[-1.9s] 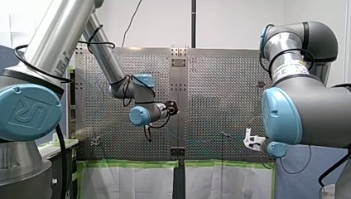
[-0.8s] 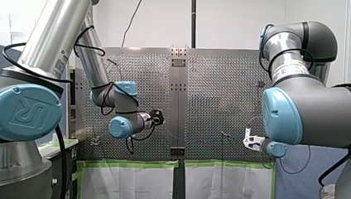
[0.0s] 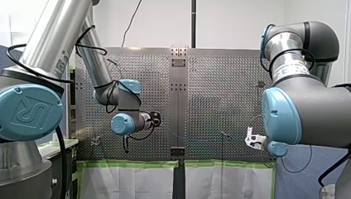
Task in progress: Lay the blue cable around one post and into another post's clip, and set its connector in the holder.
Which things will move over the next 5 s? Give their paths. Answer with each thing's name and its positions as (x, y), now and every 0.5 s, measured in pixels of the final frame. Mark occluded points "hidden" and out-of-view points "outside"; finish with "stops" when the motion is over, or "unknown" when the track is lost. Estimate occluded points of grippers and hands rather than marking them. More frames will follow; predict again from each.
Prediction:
blue cable: (167, 128) (171, 125) (173, 120) (174, 114) (174, 112) (174, 109) (174, 108) (174, 107) (174, 108) stops
robot's right gripper: (260, 140) (262, 132) (259, 118) (251, 104) (245, 87) (251, 81) (262, 83) (266, 84) (266, 86) (264, 87) (262, 87)

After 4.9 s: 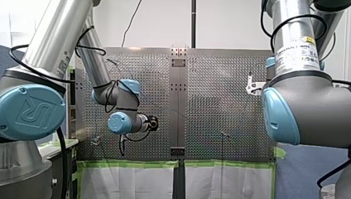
robot's left gripper: (157, 124) (154, 125) (154, 126) (153, 126) (153, 127) stops
robot's right gripper: (261, 88) (263, 85) (260, 87) (260, 84) (261, 80) (262, 83) (261, 83) (260, 84) (260, 84) (262, 84) (263, 84)

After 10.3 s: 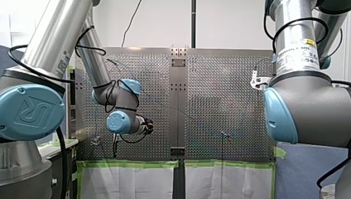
robot's right gripper: (262, 84) (262, 84) (262, 84) (262, 84) (262, 84) (264, 84) (265, 84) (266, 84) (268, 85) (271, 85) (276, 88)

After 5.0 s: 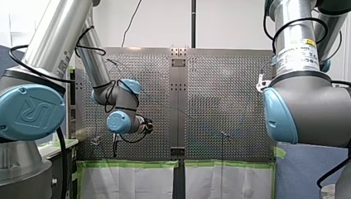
robot's left gripper: (151, 127) (151, 127) (150, 126) (145, 125) (141, 124) (141, 124) (141, 122) (137, 122) stops
robot's right gripper: (276, 88) (274, 95) (262, 101) (251, 106) (236, 106) (225, 106) (212, 111) (198, 111) (201, 113) stops

